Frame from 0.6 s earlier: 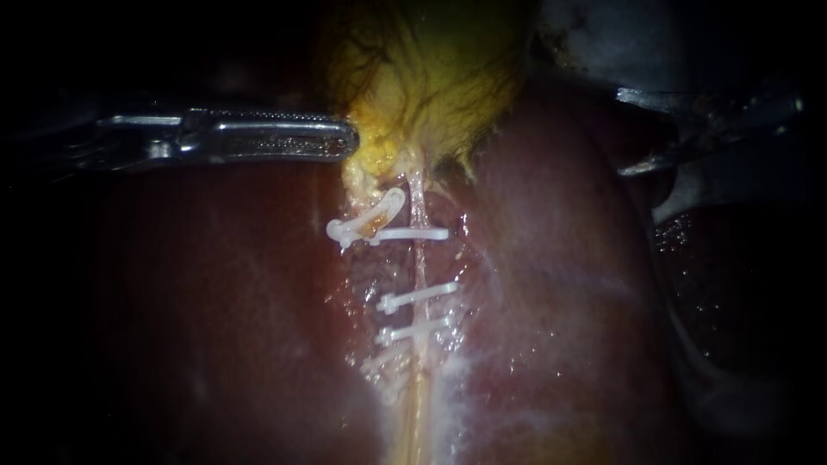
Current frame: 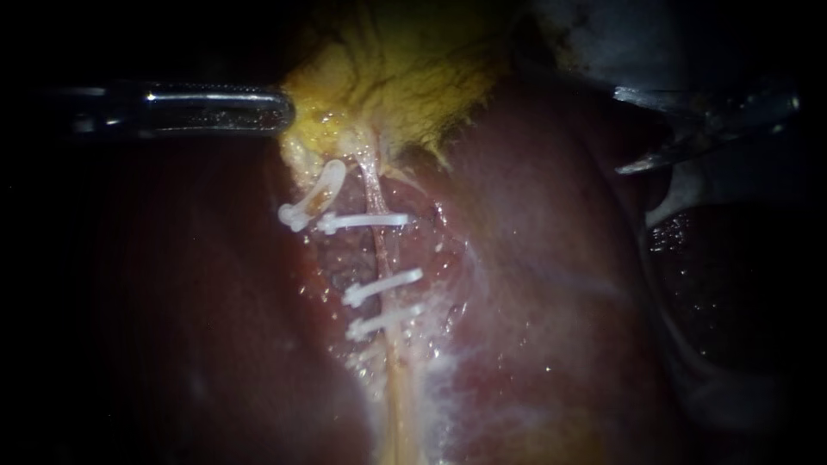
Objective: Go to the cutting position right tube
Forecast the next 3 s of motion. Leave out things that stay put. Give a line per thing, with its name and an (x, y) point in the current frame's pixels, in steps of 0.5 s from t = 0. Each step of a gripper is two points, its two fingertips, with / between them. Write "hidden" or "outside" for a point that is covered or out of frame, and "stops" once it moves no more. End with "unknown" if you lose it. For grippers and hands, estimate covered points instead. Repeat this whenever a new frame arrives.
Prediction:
right gripper: (614, 92)/(616, 172) (532, 136)/(537, 205) (453, 202)/(458, 261) (409, 229)/(420, 280) (373, 246)/(392, 287) (340, 262)/(366, 295) (322, 271)/(351, 304)

